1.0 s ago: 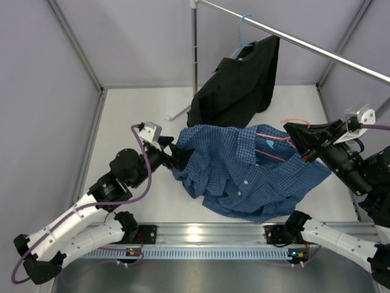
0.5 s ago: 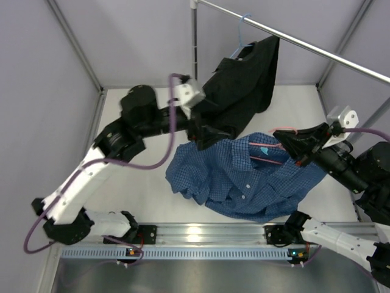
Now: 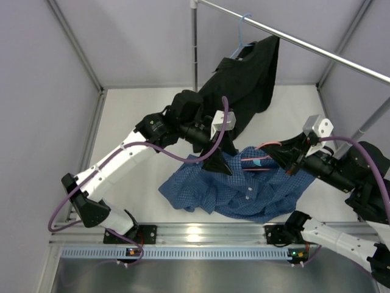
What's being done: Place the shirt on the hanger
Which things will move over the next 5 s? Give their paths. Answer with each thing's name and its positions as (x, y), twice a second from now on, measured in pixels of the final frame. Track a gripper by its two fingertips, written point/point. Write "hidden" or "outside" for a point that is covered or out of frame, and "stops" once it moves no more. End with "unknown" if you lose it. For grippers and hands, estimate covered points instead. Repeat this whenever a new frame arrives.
blue checked shirt: (236, 186) (236, 188) (238, 188) (232, 188) (226, 188) (225, 190) (227, 192) (230, 192) (249, 183) (280, 170) (293, 162)
pink hanger: (262, 162) (261, 164) (260, 165) (249, 172) (239, 185) (237, 187) (243, 183) (247, 177) (275, 161) (323, 143) (338, 117)
robot's left gripper: (237, 156)/(233, 173) (237, 161)/(235, 168) (237, 163)/(237, 164) (223, 167)/(223, 168) (213, 177)/(213, 178) (211, 179)/(211, 179) (218, 171)/(218, 172) (221, 167)/(221, 167) (213, 129)/(219, 156) (126, 102)/(154, 115) (126, 124)/(154, 131)
robot's right gripper: (261, 145)/(261, 145) (258, 148)/(258, 148) (259, 145)/(260, 144) (265, 157)/(281, 139) (260, 197)/(265, 174) (255, 211)/(253, 195) (254, 199)/(254, 192) (258, 183)/(258, 182) (274, 172)/(274, 171) (334, 159)/(335, 159) (340, 137)/(341, 137)

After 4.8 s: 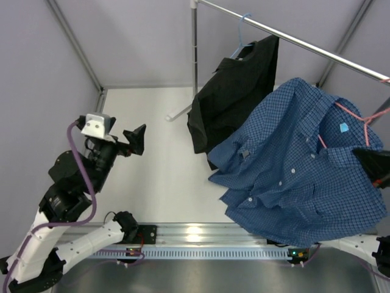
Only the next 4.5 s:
blue checked shirt: (300, 167) (278, 150) (283, 154) (280, 153) (280, 149) stops
pink hanger: (352, 131) (309, 86) (329, 82) (321, 79) (315, 75) (315, 76) (315, 78) stops
robot's left gripper: (117, 118)/(145, 124) (135, 134)/(160, 140) (117, 133)/(143, 134) (123, 135)/(148, 137) (124, 136)/(149, 138) (125, 136)/(150, 138) (125, 136)/(150, 139) (119, 141)/(143, 139) (117, 153)/(141, 150) (113, 155)/(137, 152)
robot's right gripper: (356, 147)/(357, 147) (310, 105)/(311, 105) (321, 99)/(322, 99) (305, 98)/(305, 98) (296, 93)/(297, 93) (288, 90)/(302, 101) (281, 96)/(308, 109) (299, 133)/(330, 135) (316, 150)/(349, 153) (322, 160)/(355, 163)

